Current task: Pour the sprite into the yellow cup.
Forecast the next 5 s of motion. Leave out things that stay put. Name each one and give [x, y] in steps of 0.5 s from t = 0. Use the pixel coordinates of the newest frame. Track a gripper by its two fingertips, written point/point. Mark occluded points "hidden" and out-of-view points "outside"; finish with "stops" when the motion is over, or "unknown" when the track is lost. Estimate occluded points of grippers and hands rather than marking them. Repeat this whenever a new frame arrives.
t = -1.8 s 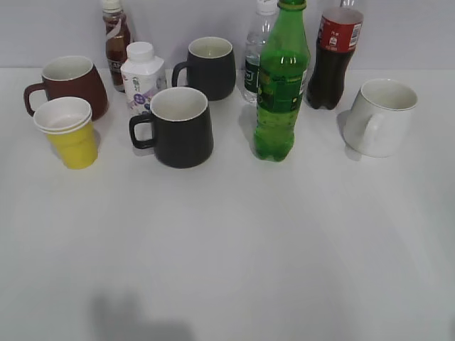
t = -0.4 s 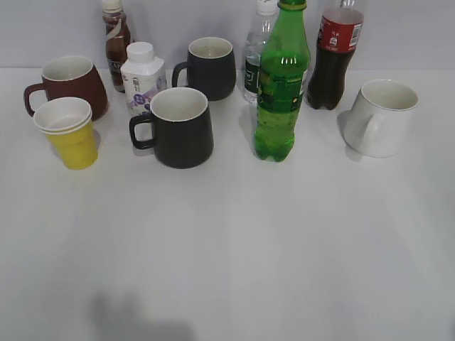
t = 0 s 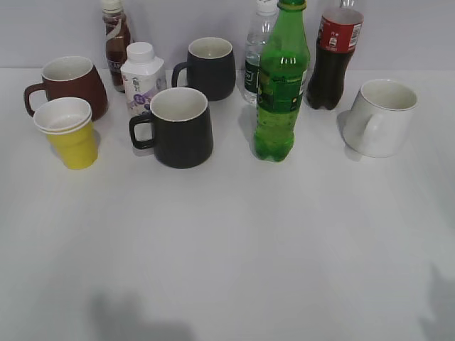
yellow paper cup: [69, 131] [69, 131] [69, 131] [69, 131] [69, 131] [70, 130] [69, 126] [74, 157] [91, 184] [115, 187] [145, 176]
robot's left gripper: outside outside outside [2, 149]/[46, 155] [47, 147]/[87, 154] [73, 128]/[108, 135] [75, 129]/[98, 133] [71, 157]/[94, 167] [111, 183]/[128, 200] [124, 185]/[140, 203] [179, 163]/[194, 184]
robot's right gripper: outside outside [419, 85]/outside [353, 98]/[388, 88] [346, 98]/[381, 88] [346, 98]/[381, 88] [326, 115]/[368, 102] [281, 125]/[321, 111] [256, 120]/[290, 109] [255, 103]/[279, 95] [249, 100]/[272, 84]

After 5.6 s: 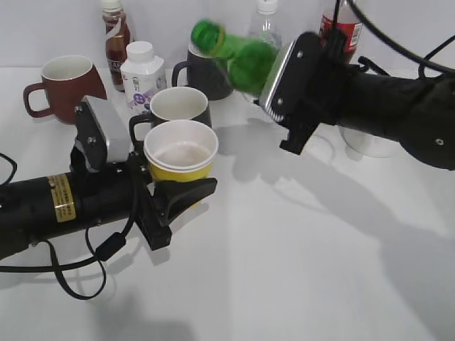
yellow paper cup: [181, 163] [184, 169] [186, 177] [186, 184] [187, 193] [188, 198] [188, 197] [188, 195] [188, 194] [189, 190] [190, 184]
green Sprite bottle: [272, 76] [269, 91] [269, 100] [268, 100] [267, 101] [267, 101] [267, 101] [267, 100] [267, 98] [269, 92] [268, 86]
robot's left gripper: [196, 163]/[211, 184] [199, 168]/[213, 190] [204, 176]/[216, 200] [201, 184]/[213, 209] [200, 190]/[212, 215] [202, 195]/[213, 221] [202, 196]/[212, 222] [200, 193]/[211, 218] [202, 191]/[213, 216] [203, 189]/[214, 214] [205, 183]/[217, 208]
robot's right gripper: [262, 97]/[274, 67] [266, 104]/[270, 72] [269, 104]/[267, 72] [268, 99]/[264, 68] [269, 99]/[264, 68] [269, 98]/[264, 68] [269, 97]/[264, 67] [269, 97]/[264, 67] [270, 96]/[266, 66] [267, 98]/[269, 66] [266, 99]/[272, 67]

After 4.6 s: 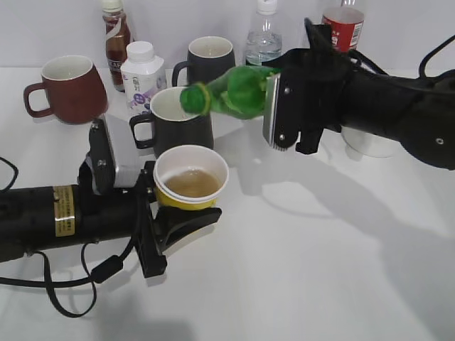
yellow paper cup: [189, 190] [190, 184] [187, 183] [155, 174] [110, 157] [78, 136] [79, 129] [79, 125] stops
green Sprite bottle: [269, 91] [268, 86] [268, 83] [270, 69] [281, 47] [283, 56] [287, 60] [287, 67] [282, 78] [284, 82] [284, 82]
robot's left gripper: [204, 188]/[215, 213] [205, 182]/[217, 208] [205, 182]/[217, 207] [187, 169]/[202, 189] [129, 159]/[147, 171] [77, 119]/[99, 126] [87, 125]/[108, 129] [80, 134]/[115, 141] [62, 155]/[99, 163] [38, 149]/[72, 153] outside/[22, 162]
robot's right gripper: [267, 98]/[270, 66] [266, 99]/[272, 67] [266, 98]/[272, 66] [265, 95]/[275, 64] [262, 72]/[284, 50] [259, 82]/[283, 70] [263, 82]/[288, 73] [261, 86]/[285, 76] [253, 101]/[279, 90] [264, 118]/[299, 106] [288, 165]/[323, 156]

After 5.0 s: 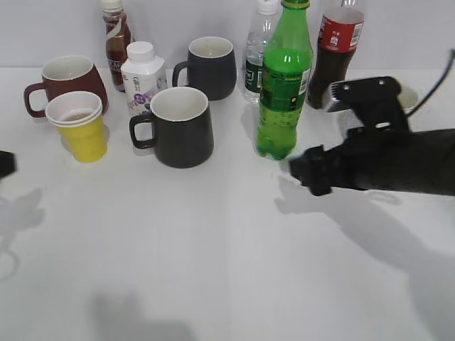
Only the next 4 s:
robot's left gripper: outside/[15, 162] outside outside outside outside outside outside stops
robot's right gripper: [293, 167]/[329, 158] [399, 221]/[449, 208] outside outside outside outside outside stops

